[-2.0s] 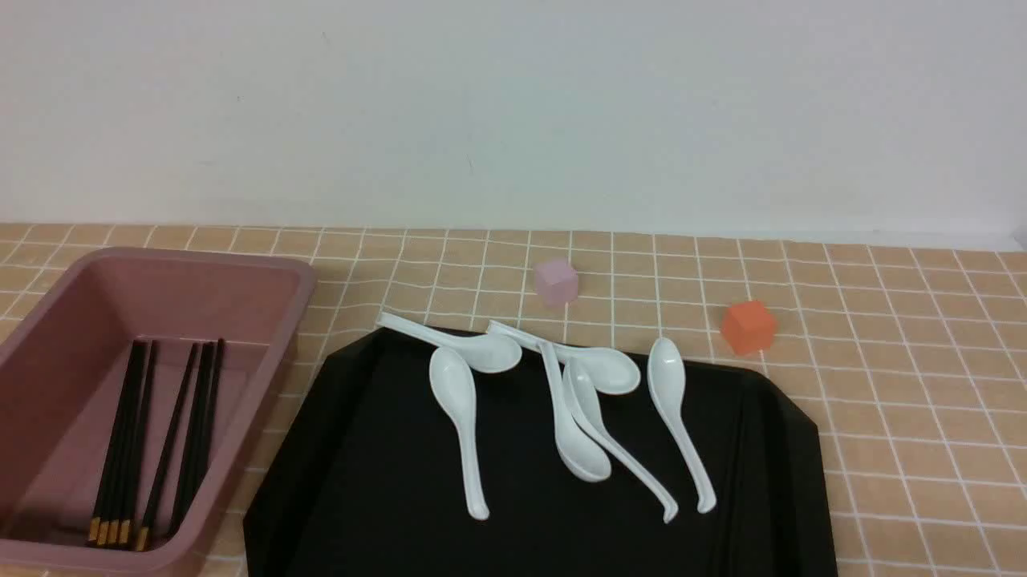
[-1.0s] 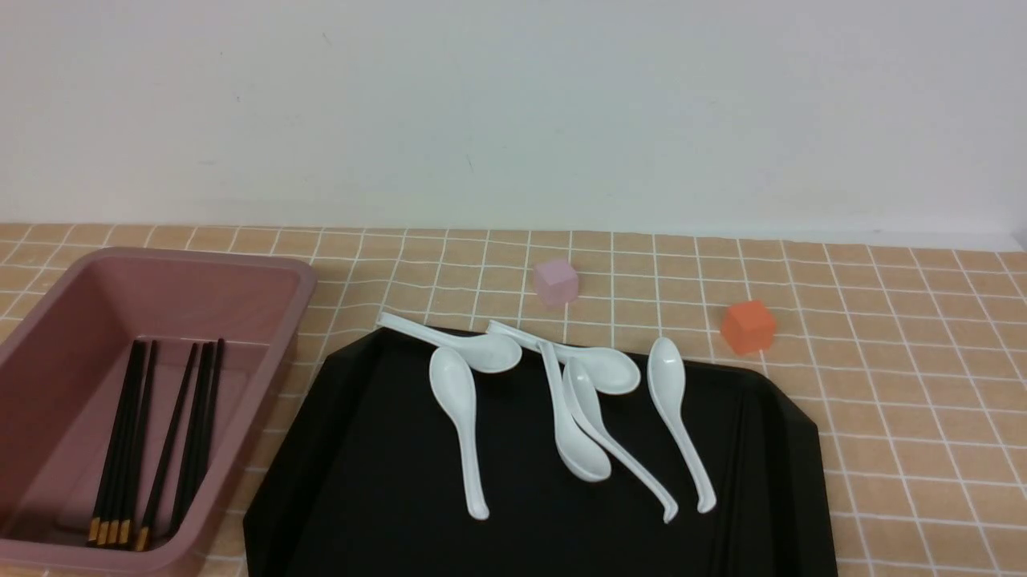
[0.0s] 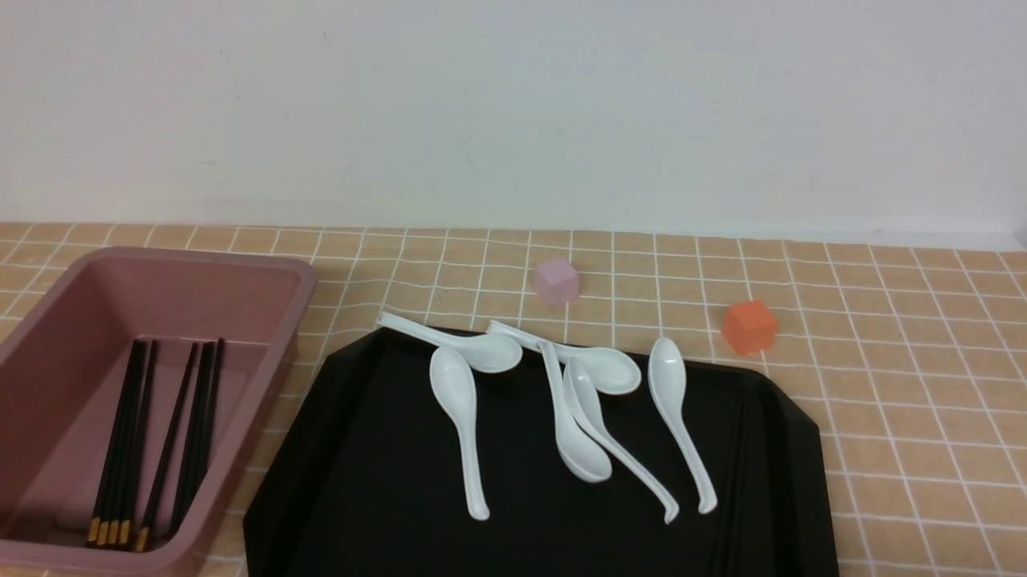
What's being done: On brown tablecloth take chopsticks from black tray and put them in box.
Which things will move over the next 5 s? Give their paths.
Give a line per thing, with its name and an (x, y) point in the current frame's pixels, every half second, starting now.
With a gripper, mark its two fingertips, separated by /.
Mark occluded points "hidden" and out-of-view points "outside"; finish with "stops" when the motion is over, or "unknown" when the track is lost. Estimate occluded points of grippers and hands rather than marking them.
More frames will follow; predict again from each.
black chopsticks with gold ends: (730, 500) (730, 500) (730, 500) hidden hidden (770, 452) (579, 192) (114, 268) (160, 426) (164, 429) (167, 432)
robot's right gripper: outside outside outside outside outside outside (550, 285)/(572, 291) (131, 357)/(154, 356) (132, 396)/(178, 392) (401, 173)/(401, 173) (897, 262)/(899, 261)

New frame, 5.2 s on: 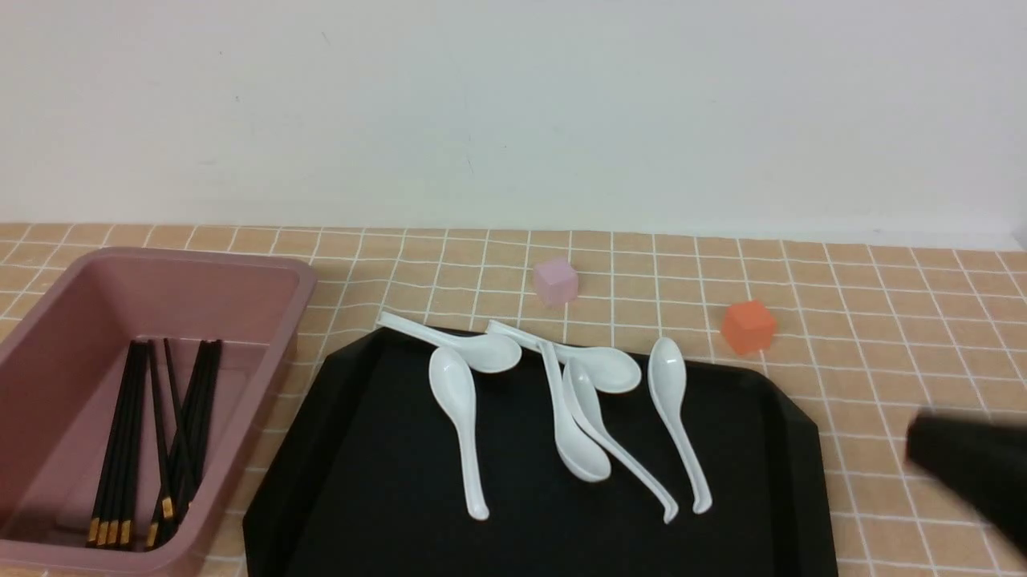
robot's right gripper: (908, 420)/(910, 419) (890, 488)/(892, 486) (891, 488)/(895, 485) outside outside outside outside outside outside outside outside

